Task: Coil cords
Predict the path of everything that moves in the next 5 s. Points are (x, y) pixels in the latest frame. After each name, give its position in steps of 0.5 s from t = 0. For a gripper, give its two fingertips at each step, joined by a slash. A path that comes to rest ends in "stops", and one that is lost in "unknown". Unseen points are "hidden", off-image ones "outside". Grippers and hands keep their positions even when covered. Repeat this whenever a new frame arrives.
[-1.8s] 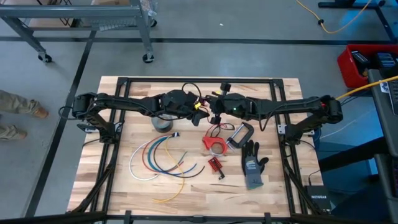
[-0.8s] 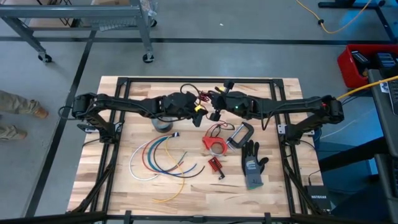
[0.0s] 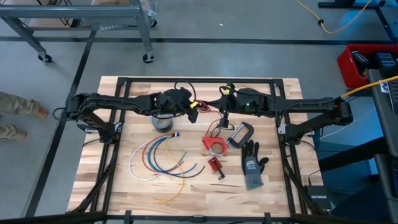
black spool of red wire: (204, 106) (202, 95) (204, 87) (206, 86) (204, 91) (202, 95) (201, 97) (201, 94) (199, 91) (201, 98) (200, 95)
thin red wire: (215, 117) (211, 116) (210, 116) (210, 116) (210, 118) (210, 120) (210, 120) (210, 119) (208, 117) (206, 114) (205, 114)
robot's left gripper: (200, 106)/(200, 106) (203, 108)/(203, 108) (206, 110)/(206, 110) (209, 111)/(209, 111) (208, 113)/(208, 113) (207, 111)/(207, 111) (208, 108)/(208, 108) (206, 112)/(206, 112) (207, 109)/(207, 109) (195, 105)/(195, 105) (189, 106)/(189, 106)
robot's right gripper: (209, 104)/(209, 104) (207, 92)/(207, 92) (213, 82)/(213, 82) (212, 85)/(212, 85) (208, 91)/(208, 91) (206, 94)/(206, 94) (207, 94)/(207, 94) (207, 94)/(207, 94) (205, 90)/(205, 90) (206, 97)/(206, 97) (205, 97)/(205, 97)

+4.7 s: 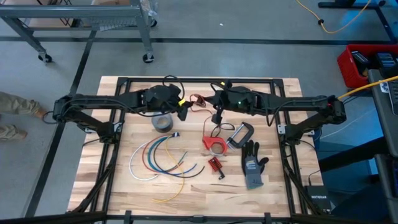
black spool of red wire: (201, 101) (200, 92) (201, 84) (203, 83) (203, 87) (203, 91) (203, 92) (203, 87) (208, 86) (216, 96) (225, 108)
robot's left gripper: (192, 104)/(192, 104) (191, 106)/(191, 106) (204, 109)/(204, 109) (208, 110)/(208, 110) (209, 113)/(209, 113) (208, 112)/(208, 112) (204, 116)/(205, 118) (199, 110)/(202, 115) (191, 102)/(193, 105) (158, 91)/(160, 93) (153, 103)/(154, 105)
robot's right gripper: (205, 100)/(205, 100) (203, 93)/(203, 92) (209, 77)/(209, 77) (208, 80)/(208, 80) (207, 85)/(207, 85) (207, 91)/(207, 91) (207, 90)/(207, 89) (209, 83)/(209, 83) (212, 83)/(212, 83) (219, 91)/(219, 91) (237, 100)/(237, 100)

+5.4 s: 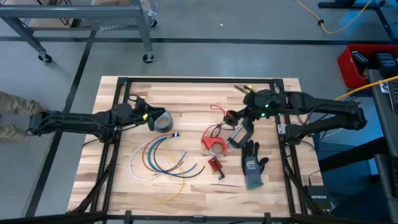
black spool of red wire: (231, 118) (224, 115) (216, 112) (209, 110) (209, 108) (210, 106) (210, 100) (211, 99) (211, 97) (213, 91) (205, 89)
thin red wire: (215, 119) (212, 120) (209, 120) (206, 120) (206, 121) (205, 123) (206, 116) (205, 115) (205, 114) (206, 113) (209, 115)
robot's left gripper: (165, 109)/(166, 111) (172, 112)/(173, 113) (180, 116)/(181, 118) (192, 112)/(192, 115) (198, 109)/(198, 112) (199, 115)/(200, 122) (198, 109)/(200, 113) (198, 108)/(200, 112) (198, 108)/(199, 110) (198, 107)/(198, 107) (204, 107)/(204, 107)
robot's right gripper: (236, 115)/(236, 115) (218, 121)/(218, 121) (212, 117)/(212, 117) (214, 106)/(214, 106) (214, 105)/(214, 104) (214, 102)/(214, 102) (215, 97)/(215, 97) (216, 95)/(216, 95) (216, 94)/(216, 94) (218, 89)/(218, 89) (209, 88)/(209, 88)

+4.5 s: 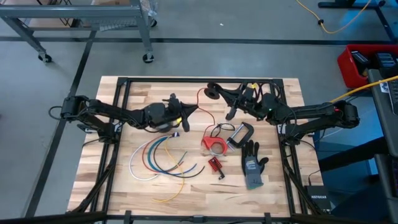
black spool of red wire: (213, 91) (205, 89) (203, 90) (204, 94) (204, 96) (203, 97) (202, 97) (202, 92) (203, 84) (203, 90) (203, 94)
thin red wire: (206, 113) (209, 115) (210, 119) (208, 121) (207, 121) (206, 120) (204, 118) (206, 117) (208, 117) (209, 119) (210, 122)
robot's left gripper: (198, 107)/(198, 107) (204, 107)/(204, 107) (211, 116)/(211, 116) (206, 120)/(206, 120) (208, 114)/(208, 114) (203, 115)/(203, 115) (196, 110)/(196, 110) (198, 110)/(198, 110) (207, 113)/(207, 113) (211, 115)/(211, 115) (210, 113)/(210, 113)
robot's right gripper: (218, 89)/(218, 89) (209, 88)/(209, 88) (209, 86)/(209, 86) (210, 92)/(210, 92) (207, 96)/(207, 96) (207, 95)/(207, 95) (207, 97)/(207, 96) (205, 93)/(205, 92) (210, 81)/(210, 81) (209, 86)/(209, 86) (208, 93)/(208, 93)

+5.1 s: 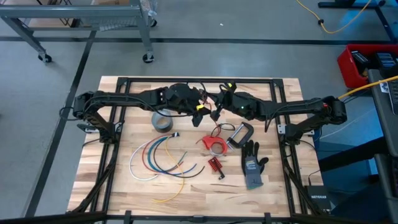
black spool of red wire: (203, 95) (204, 101) (204, 107) (204, 108) (210, 104) (229, 102) (233, 107) (222, 113) (214, 112) (212, 111) (211, 110)
thin red wire: (210, 122) (206, 124) (198, 124) (187, 119) (195, 120) (209, 114) (212, 116) (204, 122) (197, 123) (195, 123) (193, 123)
robot's left gripper: (210, 111)/(210, 111) (205, 108)/(205, 108) (196, 110)/(196, 110) (191, 106)/(191, 106) (185, 105)/(186, 105) (181, 98)/(182, 105) (150, 98)/(153, 102) (174, 115)/(175, 118) (187, 118)/(188, 123) (192, 120)/(193, 124) (192, 120)/(193, 123)
robot's right gripper: (208, 94)/(208, 94) (207, 100)/(207, 100) (208, 105)/(208, 105) (209, 104)/(209, 104) (213, 99)/(213, 99) (238, 94)/(238, 94) (239, 106)/(239, 105) (227, 110)/(227, 110) (216, 107)/(216, 107) stops

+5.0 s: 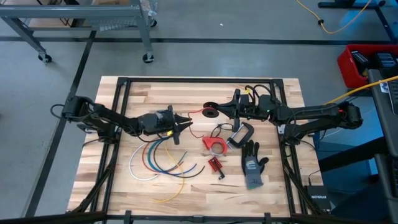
black spool of red wire: (211, 110) (211, 109) (210, 99) (210, 99) (209, 99) (209, 98) (210, 93) (214, 87) (213, 90) (209, 98) (208, 103)
thin red wire: (193, 123) (192, 122) (195, 118) (198, 120) (200, 122) (203, 124) (203, 122) (208, 120) (212, 122) (209, 124) (204, 125)
robot's left gripper: (192, 120)/(193, 123) (192, 120)/(192, 121) (196, 117)/(196, 117) (210, 125)/(210, 125) (214, 133)/(214, 133) (212, 127)/(212, 127) (209, 125)/(209, 125) (215, 130)/(215, 130) (216, 134)/(216, 134) (216, 126)/(216, 126) (213, 122)/(213, 122)
robot's right gripper: (215, 106)/(215, 106) (215, 105)/(215, 105) (215, 96)/(215, 96) (218, 86)/(218, 86) (218, 90)/(218, 90) (215, 96)/(216, 96) (214, 94)/(214, 94) (221, 84)/(221, 84) (220, 88)/(220, 88) (213, 100)/(213, 100) (213, 103)/(213, 103)

